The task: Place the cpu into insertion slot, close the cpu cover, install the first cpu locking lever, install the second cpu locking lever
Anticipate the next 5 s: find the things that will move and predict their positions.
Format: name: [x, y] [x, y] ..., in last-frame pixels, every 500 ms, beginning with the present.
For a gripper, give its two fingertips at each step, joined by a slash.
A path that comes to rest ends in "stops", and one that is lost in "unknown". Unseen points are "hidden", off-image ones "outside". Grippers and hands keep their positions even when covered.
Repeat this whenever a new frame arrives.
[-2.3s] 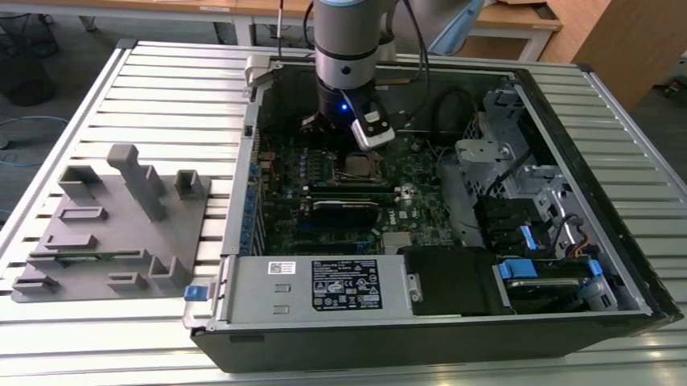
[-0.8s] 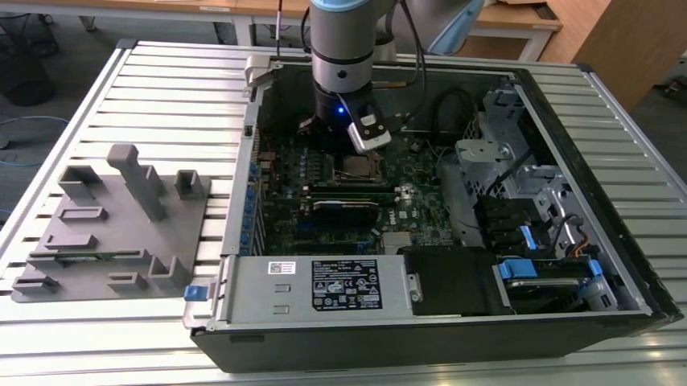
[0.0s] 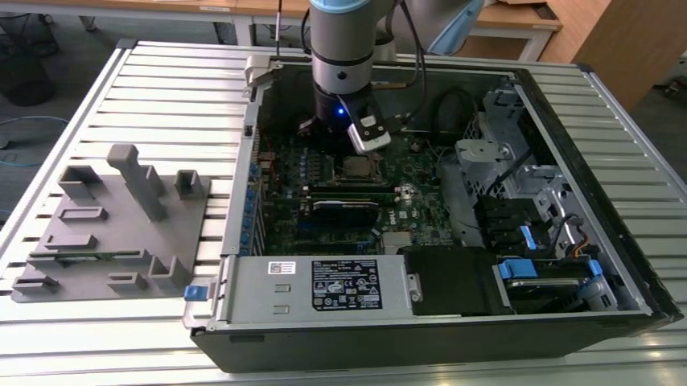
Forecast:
gripper: [341, 177]/[341, 177] [341, 177]/[341, 177] [341, 176]/[341, 176] [341, 173]/[341, 173] [342, 170]/[341, 170] [342, 166]/[342, 166] [342, 165]/[342, 165] [346, 165]/[345, 165] [352, 165]/[351, 165] [357, 165]/[357, 165] [360, 165]/[359, 165]

